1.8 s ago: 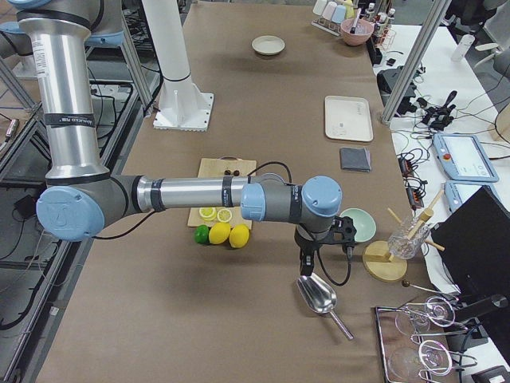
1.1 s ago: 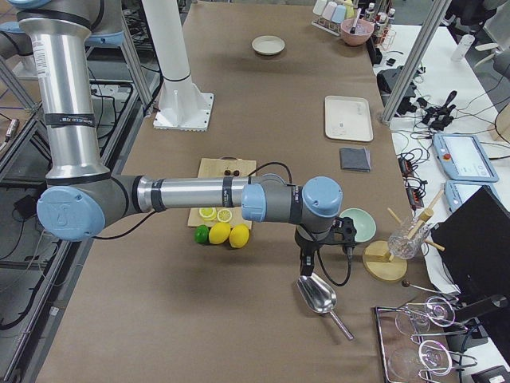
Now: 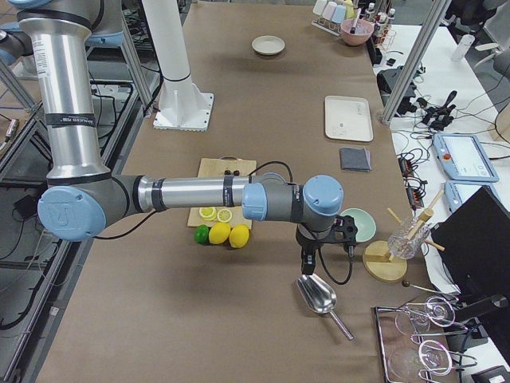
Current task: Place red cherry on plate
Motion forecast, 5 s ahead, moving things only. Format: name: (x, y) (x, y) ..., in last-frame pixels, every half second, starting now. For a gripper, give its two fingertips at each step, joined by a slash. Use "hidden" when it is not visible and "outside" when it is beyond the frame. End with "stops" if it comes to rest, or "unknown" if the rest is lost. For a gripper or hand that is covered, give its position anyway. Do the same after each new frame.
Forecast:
robot's left gripper: outside outside outside outside outside outside outside outside/(287, 2) (285, 15)/(281, 19) (279, 29)/(274, 33) (275, 37)/(270, 40)

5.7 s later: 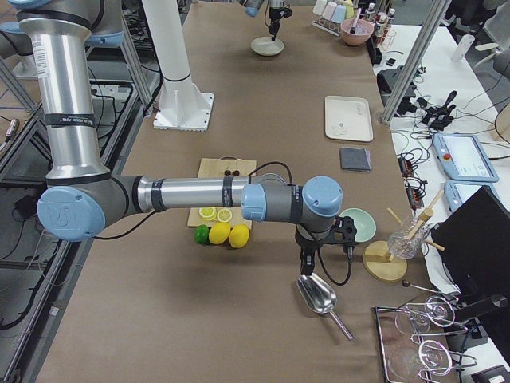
round cream plate: (267, 46) (281, 53) (296, 60) (301, 78) (282, 98) (274, 106) (269, 110) stops
robot's left gripper: (273, 41)/(272, 41) (280, 36)/(280, 36) (299, 41)/(299, 41) (299, 72)/(299, 72) (278, 91)/(278, 91) (269, 98)/(269, 99) (267, 100)/(267, 100) (268, 98)/(268, 101) (286, 81)/(287, 87) (299, 72)/(299, 80) (300, 72)/(299, 80)
robot's right gripper: (305, 241)/(304, 270) (306, 239)/(305, 268) (306, 238)/(306, 267) (306, 237)/(306, 266) (306, 236)/(307, 265) (308, 230)/(309, 259) (308, 190)/(306, 215) (297, 157)/(293, 178) (279, 137)/(273, 156) (258, 138)/(252, 155) (243, 150)/(238, 166)

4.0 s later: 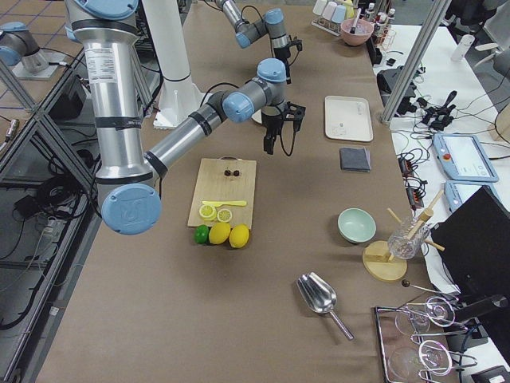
pair of dark red cherries: (232, 172) (232, 172) (232, 172) (232, 172) (232, 172) (235, 170) (240, 165) (252, 145) (264, 124) (274, 107) (269, 110)
robot's left gripper: (287, 80)/(288, 86) (299, 72)/(299, 80) (300, 72)/(299, 80) (300, 73)/(299, 80) (300, 73)/(299, 80) (300, 72)/(299, 80) (300, 72)/(299, 80) (300, 72)/(300, 80) stops
robot's right gripper: (277, 137)/(272, 155) (257, 139)/(251, 156) (242, 151)/(237, 167) (233, 160)/(229, 176) (231, 169)/(228, 180) (232, 174)/(231, 177) (237, 166)/(237, 168) (255, 134)/(254, 136) (273, 112)/(272, 114) (272, 109)/(272, 110) (270, 107)/(269, 113)

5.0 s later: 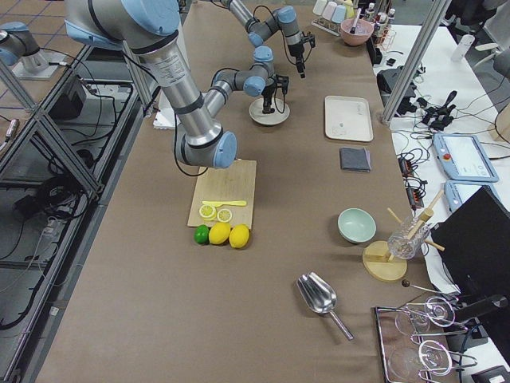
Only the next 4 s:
robot's left gripper: (303, 70)/(303, 78) (305, 69)/(305, 77) (311, 57)/(310, 66) (311, 32)/(309, 40) (311, 1)/(308, 8) outside outside stops
robot's right gripper: (270, 107)/(269, 113) (283, 96)/(280, 110) (307, 115)/(306, 130) (315, 169)/(318, 188) (312, 238)/(319, 265) (301, 272)/(305, 303) (306, 265)/(309, 297) (310, 249)/(312, 279) (307, 248)/(309, 278)

